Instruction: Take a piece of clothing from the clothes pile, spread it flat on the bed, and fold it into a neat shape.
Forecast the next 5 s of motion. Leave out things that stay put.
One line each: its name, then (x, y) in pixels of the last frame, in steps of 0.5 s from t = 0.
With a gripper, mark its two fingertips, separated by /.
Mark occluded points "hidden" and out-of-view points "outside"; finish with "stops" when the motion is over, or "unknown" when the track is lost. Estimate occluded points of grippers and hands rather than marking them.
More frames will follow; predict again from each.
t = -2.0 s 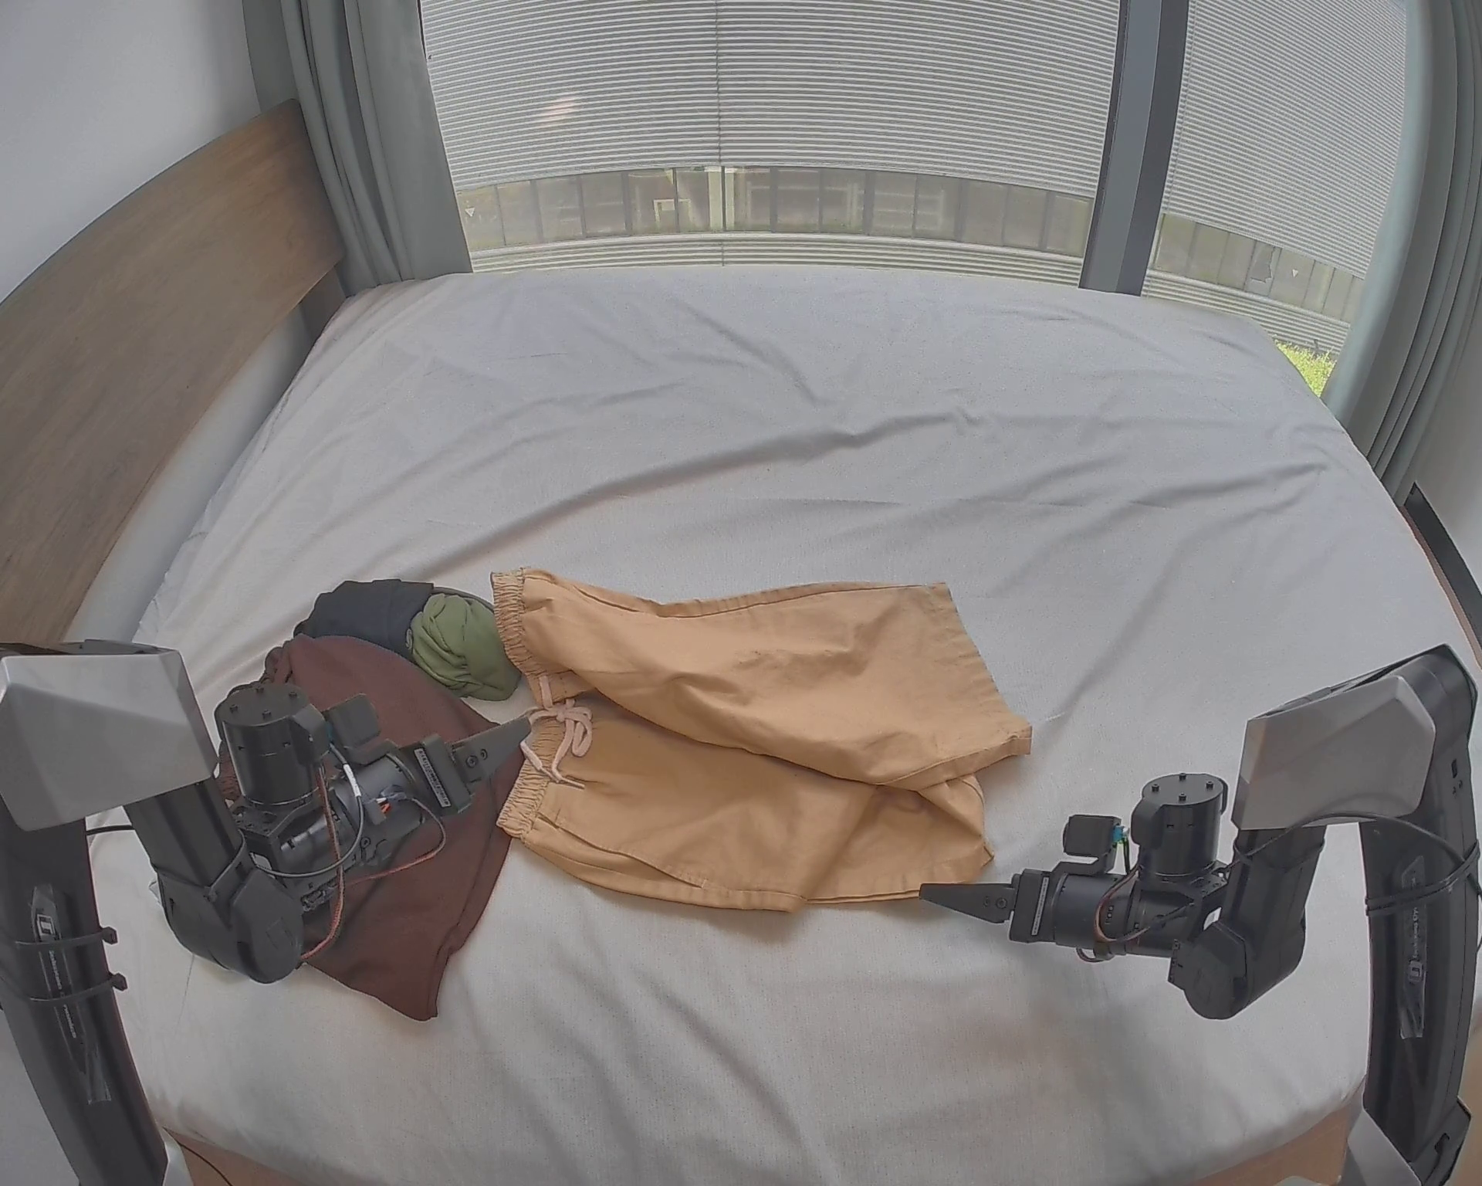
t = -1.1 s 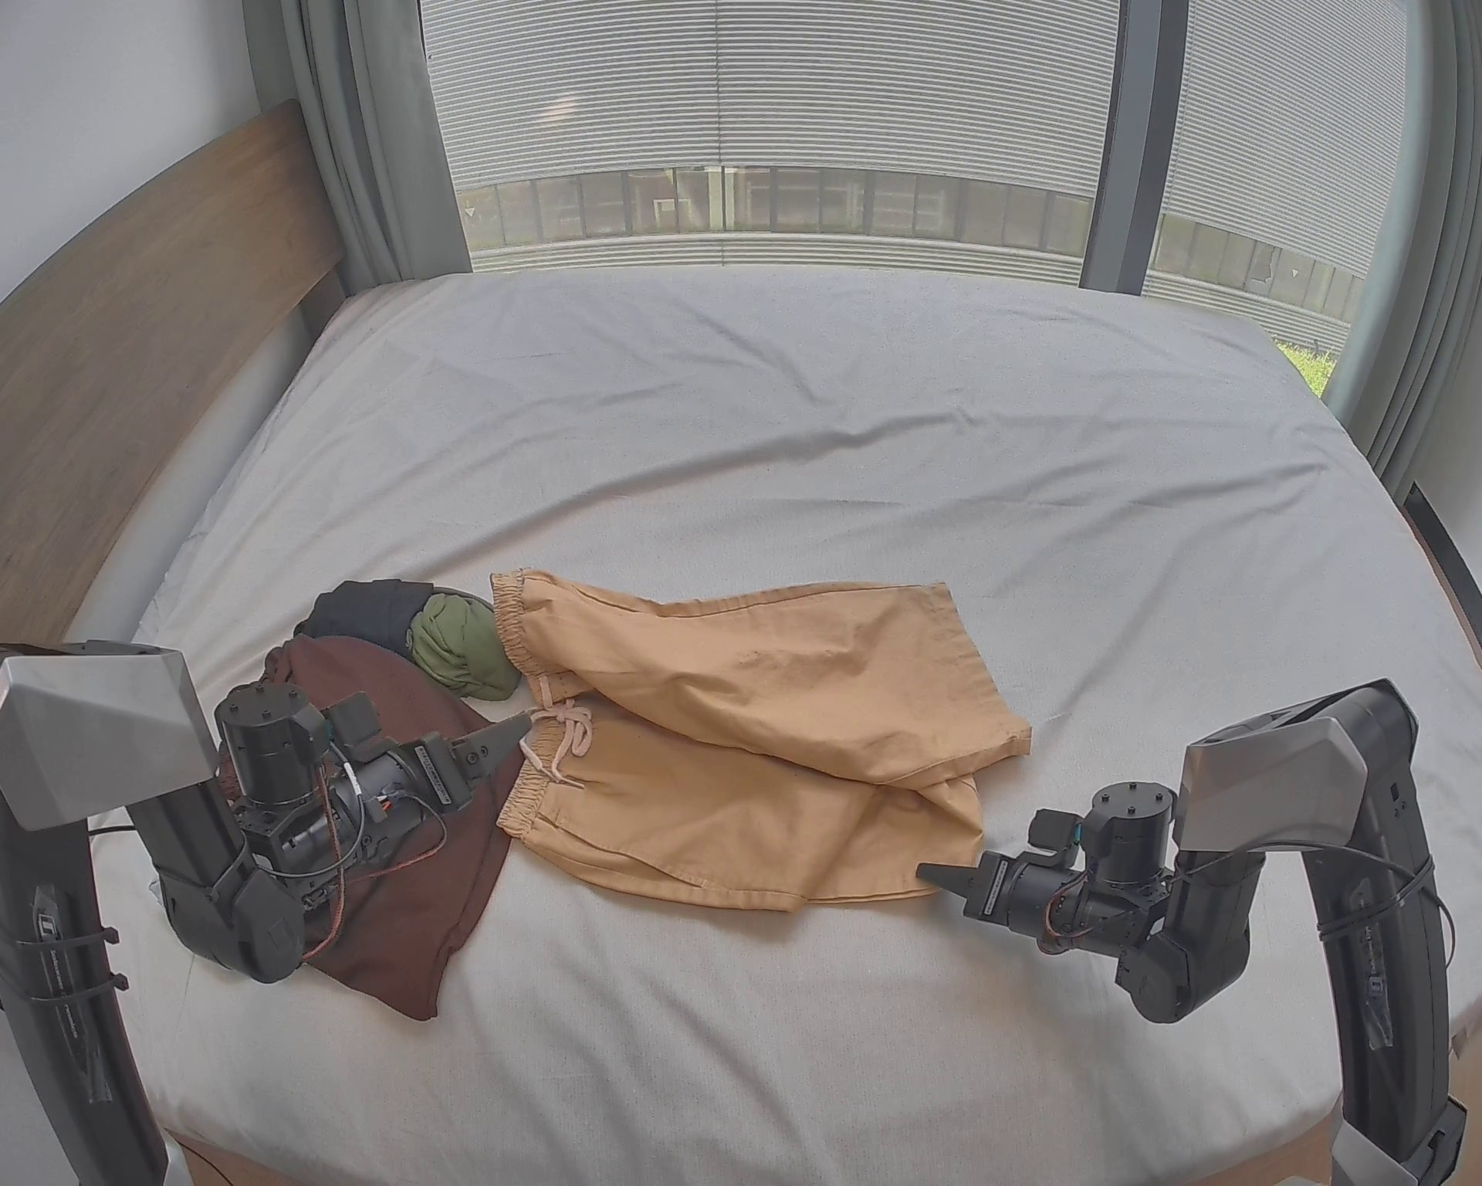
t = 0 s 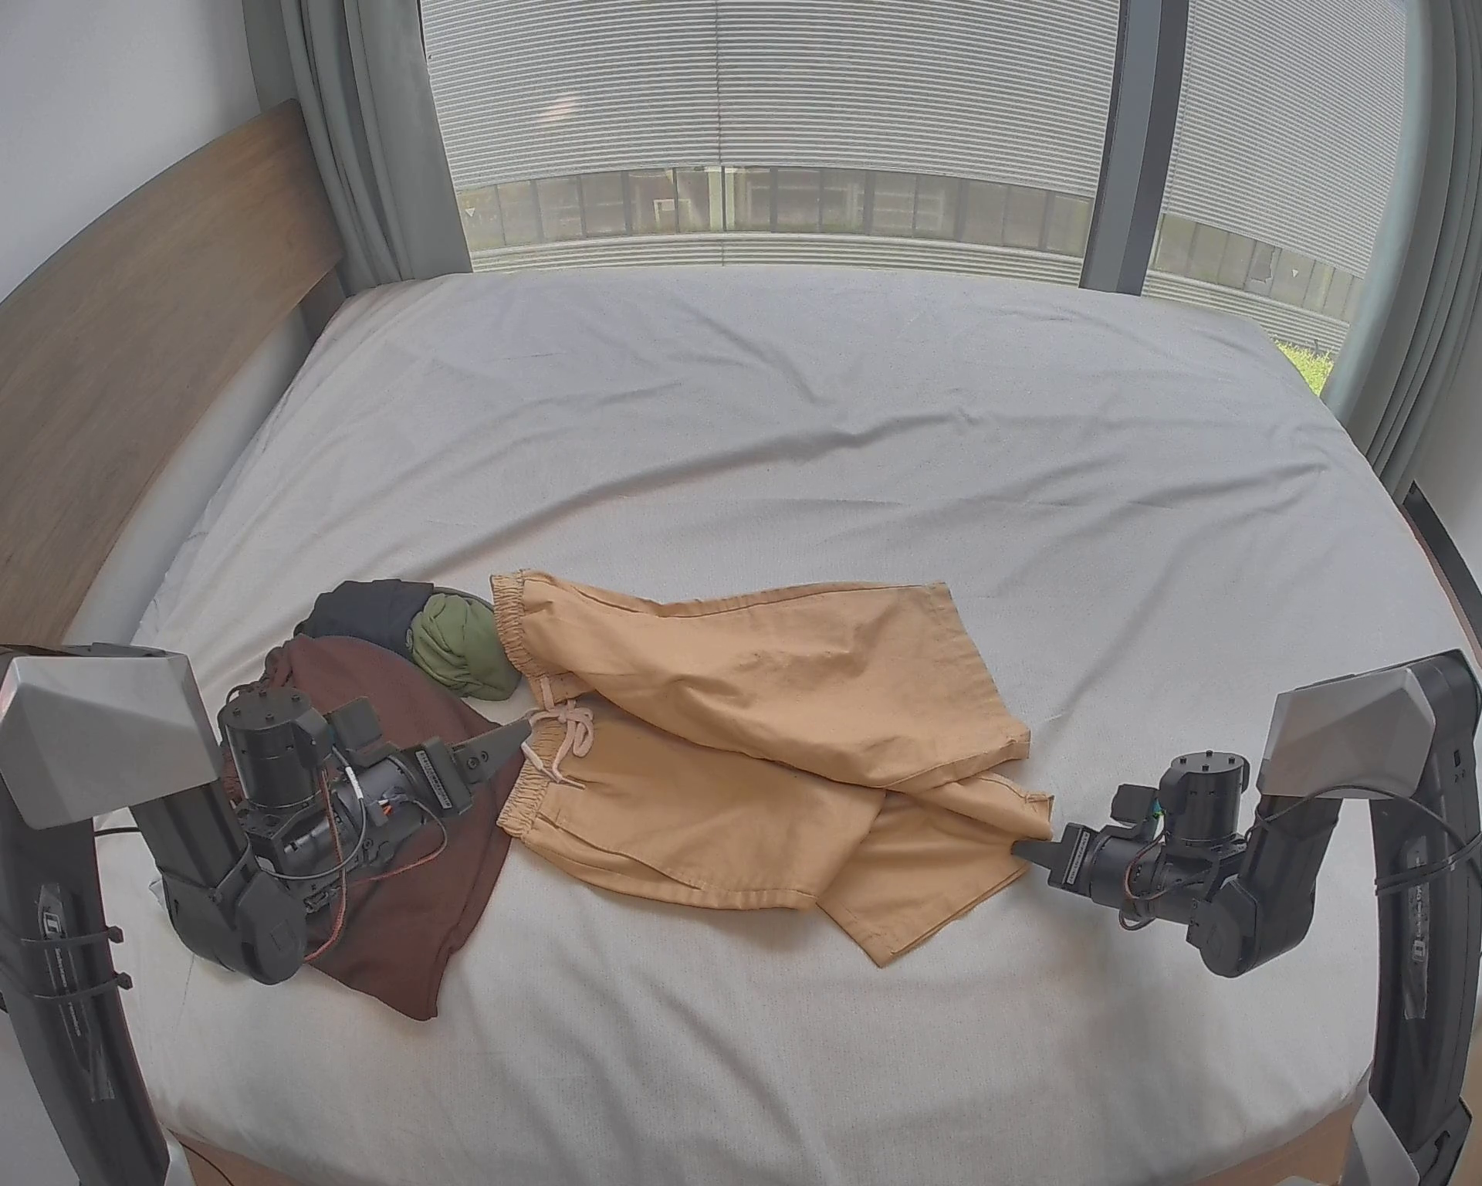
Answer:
tan drawstring shorts: (769, 746) (769, 746) (769, 746) (771, 748) (773, 751) (790, 767) stops
robot's left gripper: (454, 745)/(525, 725) (455, 746)/(525, 725) (455, 742)/(525, 722) (455, 741)/(525, 720) (455, 739)/(525, 718) (454, 743)/(524, 722) (458, 770)/(528, 749) (475, 806)/(543, 783) (504, 825)/(571, 798) (510, 821)/(575, 796) (538, 809)/(543, 807)
robot's right gripper: (1019, 844)/(1022, 845) (946, 873)/(1006, 886) (896, 888)/(958, 902) (898, 895)/(932, 902) (946, 914)/(949, 915) (1033, 920)/(1036, 921) (1050, 913)/(1059, 916) (1019, 893)/(1080, 910) (1020, 890)/(1081, 908) (1020, 884)/(1081, 900) (1014, 903)/(1076, 918)

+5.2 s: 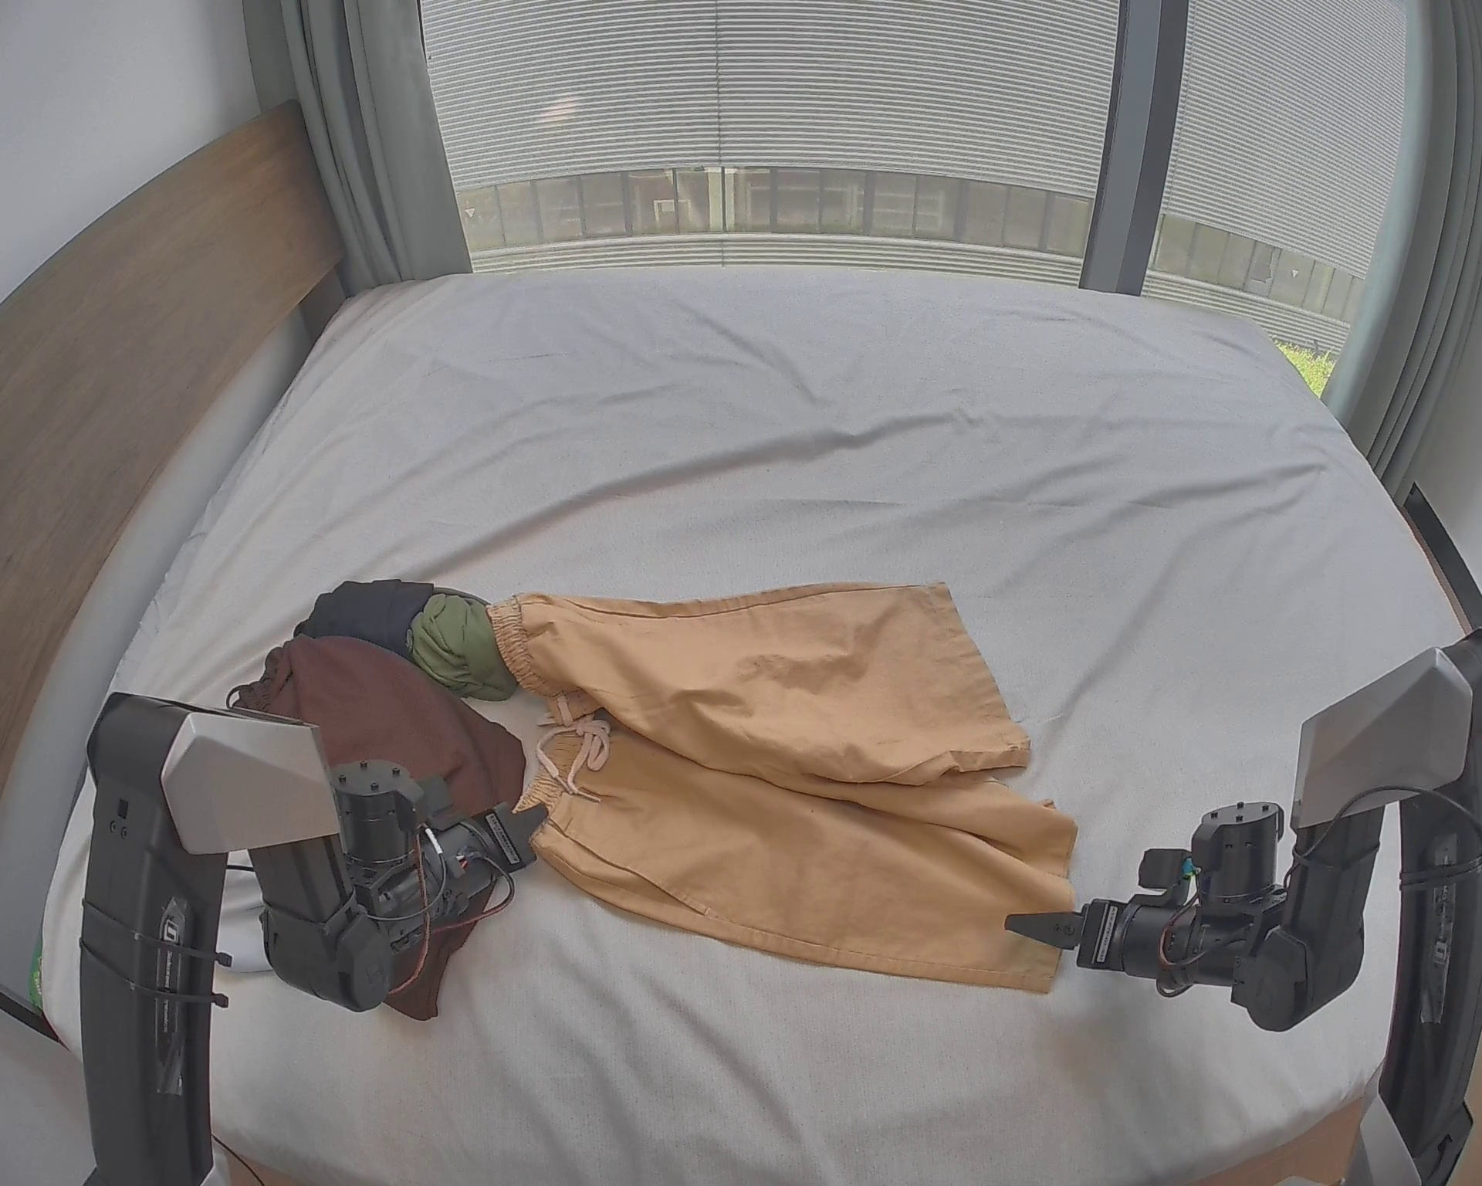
tan drawstring shorts: (797, 771) (797, 771) (797, 776) (783, 799) (768, 826) (767, 840) stops
robot's left gripper: (538, 810)/(544, 808) (538, 810)/(543, 808) (536, 824)/(541, 822) (497, 870)/(503, 868) (464, 941)/(471, 940) (461, 968)/(468, 969) (436, 969)/(497, 972) (404, 955)/(488, 954) (402, 954)/(487, 952) (442, 983)/(525, 978) (460, 993)/(543, 988)
robot's right gripper: (1011, 918)/(1075, 928) (999, 954)/(1056, 955) (1030, 976)/(1033, 976) (1044, 991)/(1048, 991) (1053, 1010)/(1057, 1010) (1058, 1025)/(1061, 1024) (1045, 1027)/(1076, 1020) (1065, 977)/(1131, 969) (1072, 965)/(1137, 959) (1045, 1003)/(1112, 992) (1046, 1005)/(1112, 995)

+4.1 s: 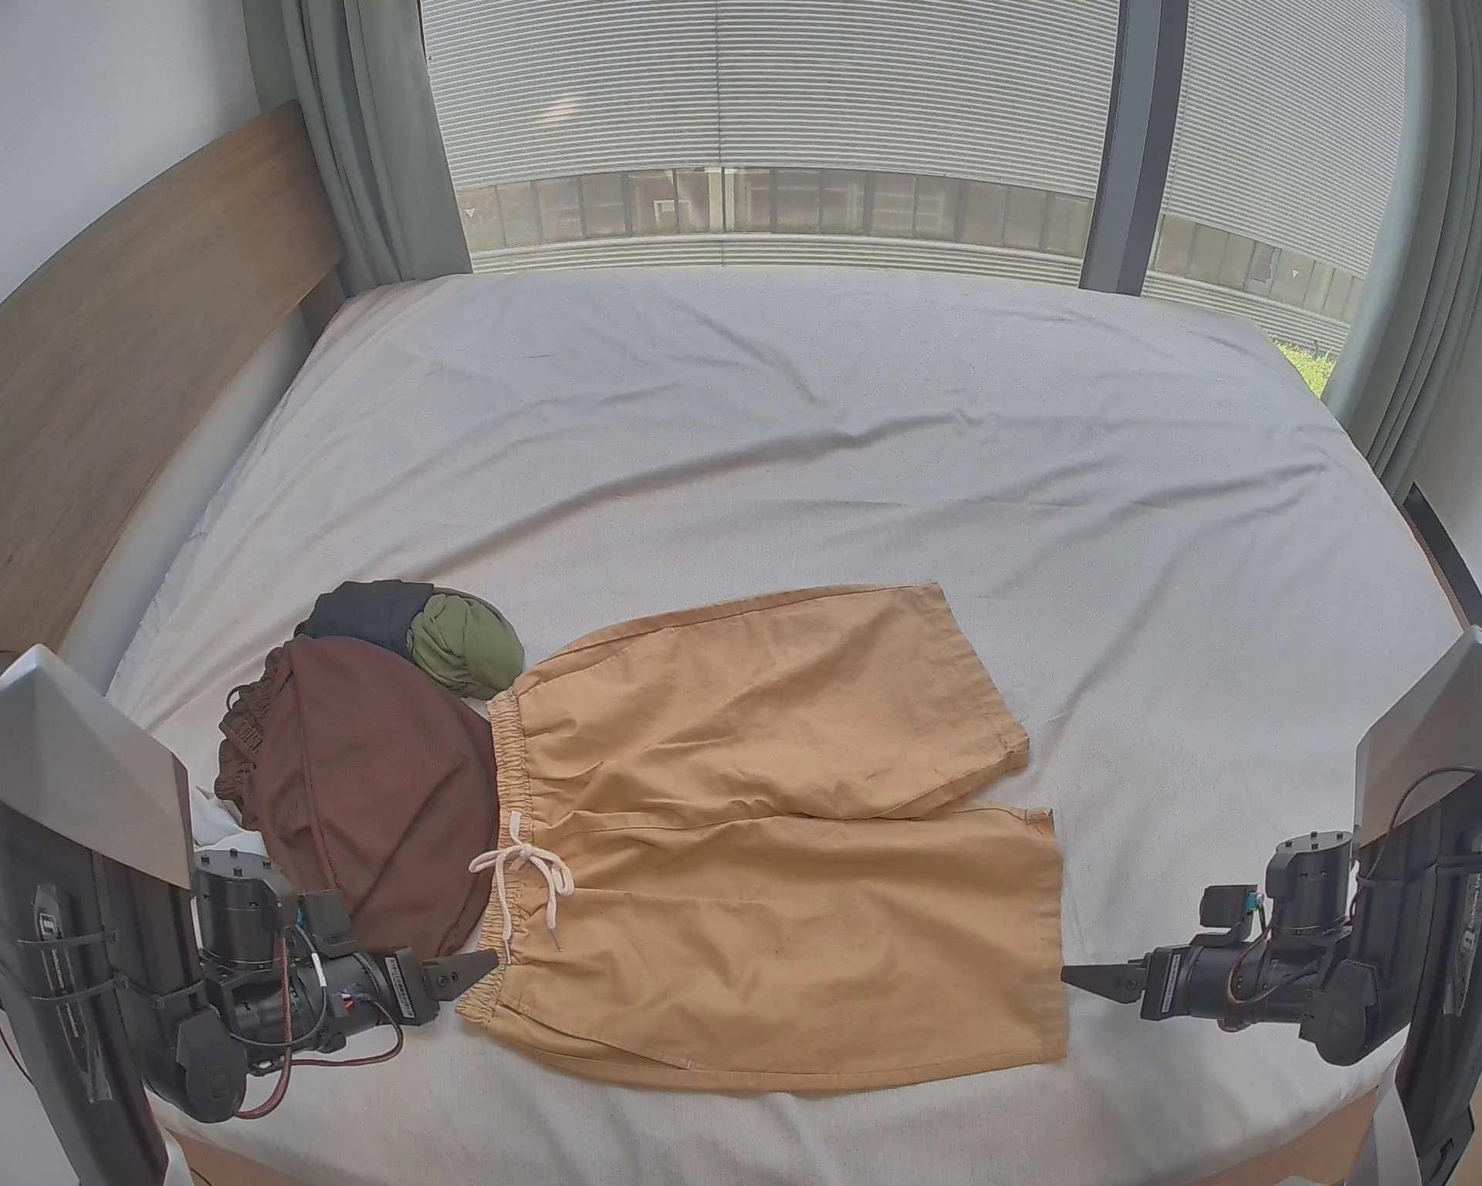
robot's left gripper: (407, 957)/(491, 955) (447, 988)/(530, 983) (462, 995)/(544, 990) (493, 998)/(501, 997) (493, 998)/(499, 998) (495, 999)/(501, 999) (495, 998)/(502, 998) (494, 994)/(501, 994) (482, 959)/(489, 958) (480, 945)/(487, 944) (468, 982)/(475, 982)
robot's right gripper: (1068, 969)/(1133, 961) (1045, 1005)/(1112, 994) (1046, 1005)/(1112, 995) (1046, 1006)/(1113, 996) (1028, 1043)/(1097, 1030) (1010, 1055)/(1079, 1039) (1044, 1048)/(1048, 1047) (1052, 1039)/(1055, 1038) (1067, 980)/(1071, 979) (1080, 977)/(1083, 976) (1093, 1008)/(1097, 1007)

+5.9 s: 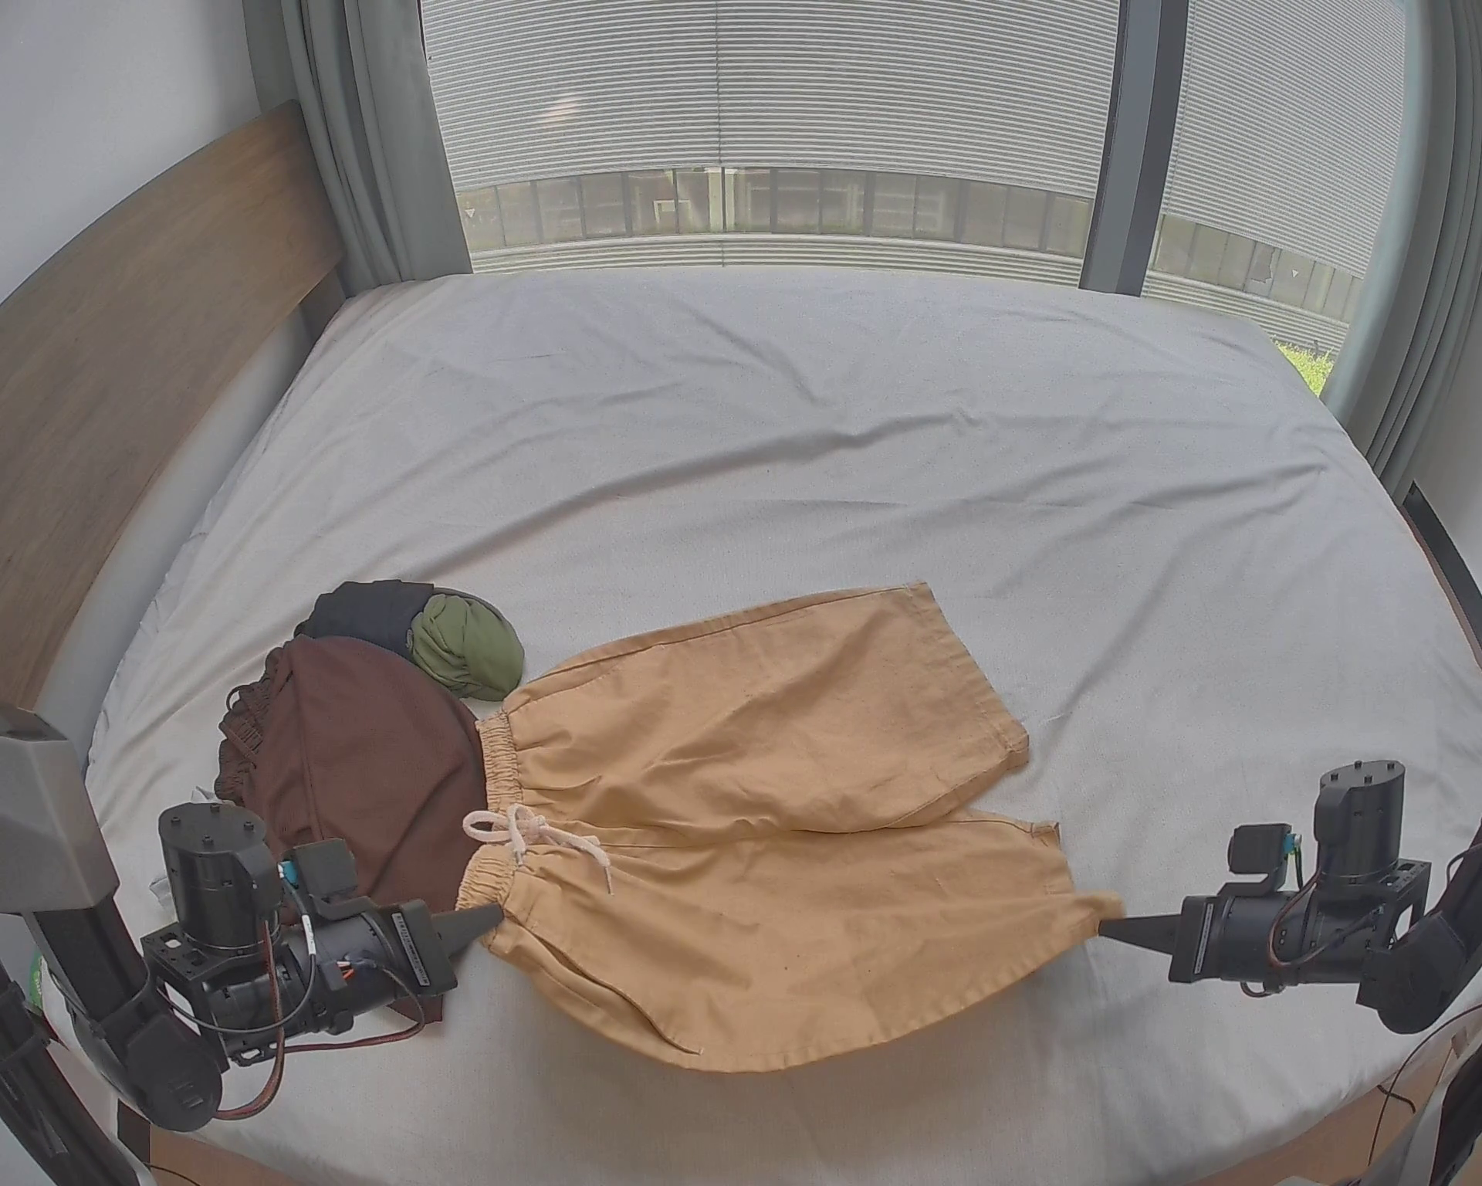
tan drawstring shorts: (769, 822) (769, 794) (773, 769) (779, 749) (783, 734) (788, 728) (793, 720) (796, 714) (793, 713) (790, 713) (780, 716)
robot's left gripper: (490, 912)/(497, 911) (496, 849)/(503, 847) (493, 835)/(499, 832) (483, 795)/(489, 792) (482, 780)/(488, 776) (473, 759)/(479, 755) (473, 753)/(479, 749) (471, 745)/(477, 740) (468, 715)/(473, 710) (476, 707)/(481, 702) (481, 704)/(485, 699)
robot's right gripper: (1104, 925)/(1107, 924) (1099, 845)/(1102, 845) (1094, 786)/(1097, 787) (1091, 725)/(1094, 726) (1087, 662)/(1090, 664) (1079, 607)/(1082, 609) (1075, 574)/(1078, 576) (1066, 555)/(1069, 558) (1042, 539)/(1045, 541) (1015, 539)/(1019, 541) (989, 546)/(993, 548)

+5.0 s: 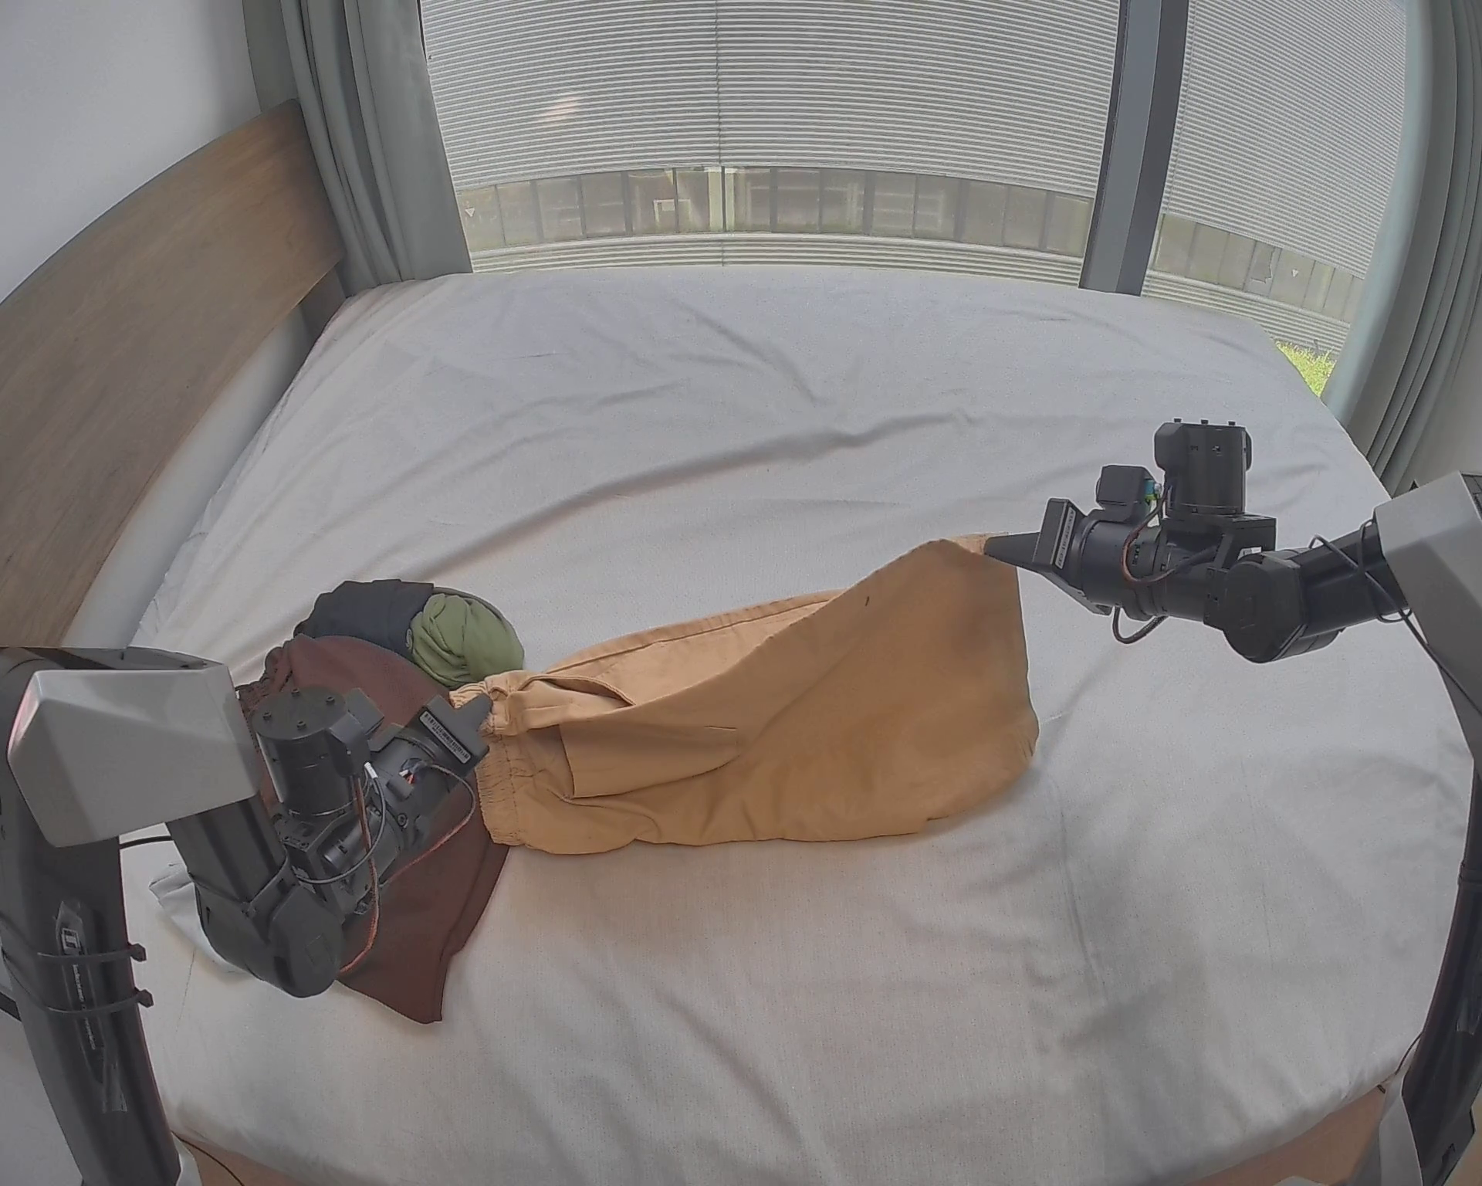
tan drawstring shorts: (780, 716) (769, 713) (762, 720) (756, 719) stops
robot's left gripper: (481, 704)/(485, 699) (462, 696)/(467, 691) (461, 700)/(474, 686) (418, 704)/(468, 639) (429, 701)/(480, 636) (471, 696)/(540, 659) (469, 735)/(556, 736) (469, 739)/(556, 740) (462, 733)/(548, 732) stops
robot's right gripper: (989, 546)/(993, 548) (967, 550)/(971, 552) (956, 539)/(968, 547) (941, 514)/(1002, 558) (957, 539)/(1021, 585) (987, 618)/(1048, 652) (963, 707)/(1023, 738) (901, 751)/(964, 781) (871, 791)/(937, 816) (852, 787)/(914, 812) (822, 764)/(878, 797)

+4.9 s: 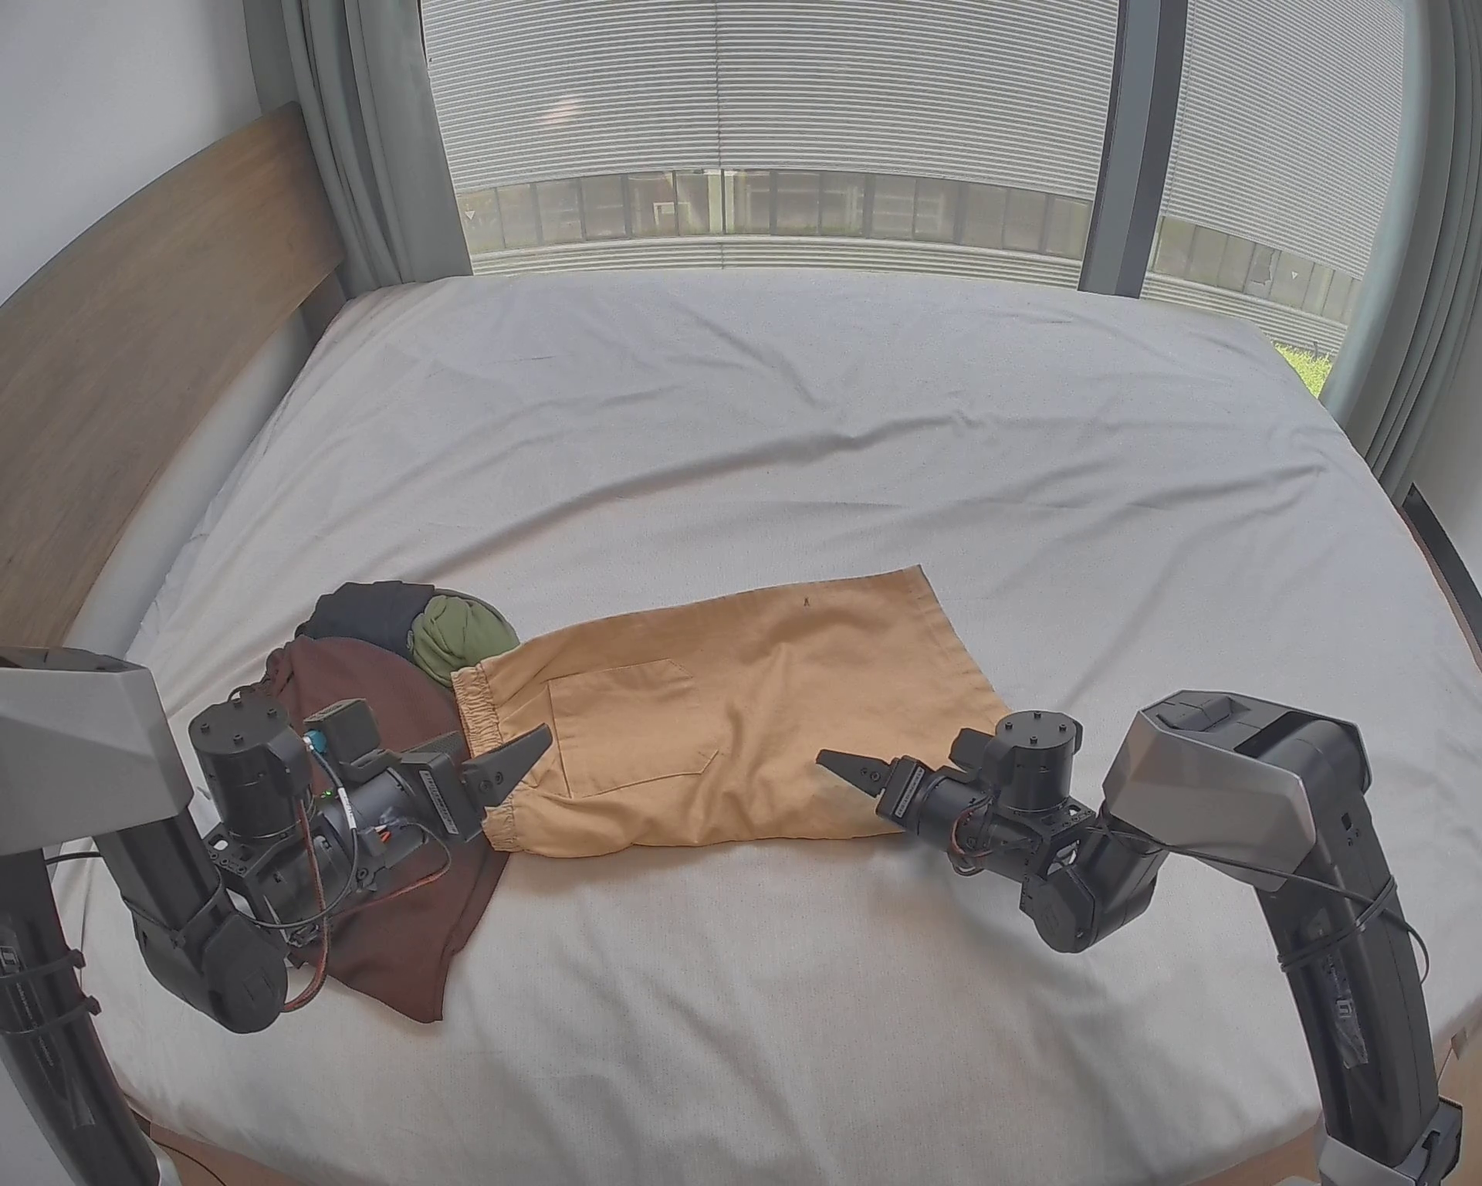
tan drawstring shorts: (748, 718) (748, 718) (750, 718) (764, 736) (787, 762) (814, 796) (841, 830) (857, 851) stops
robot's left gripper: (459, 735)/(544, 732) (464, 746)/(549, 743) (465, 749)/(550, 746) (466, 752)/(551, 749) (466, 750)/(550, 746) (468, 750)/(551, 745) (470, 755)/(554, 750) (473, 756)/(554, 745) (512, 785)/(588, 770) (521, 816)/(598, 801) (547, 856)/(619, 823)
robot's right gripper: (824, 763)/(880, 796) (824, 763)/(877, 795) (851, 785)/(855, 787) (871, 806)/(875, 807) (900, 831)/(904, 832) (946, 877)/(950, 878) (981, 934)/(985, 934) (959, 938)/(1026, 947) (981, 973)/(1057, 969) (953, 872)/(1020, 877) (949, 869)/(1013, 878)

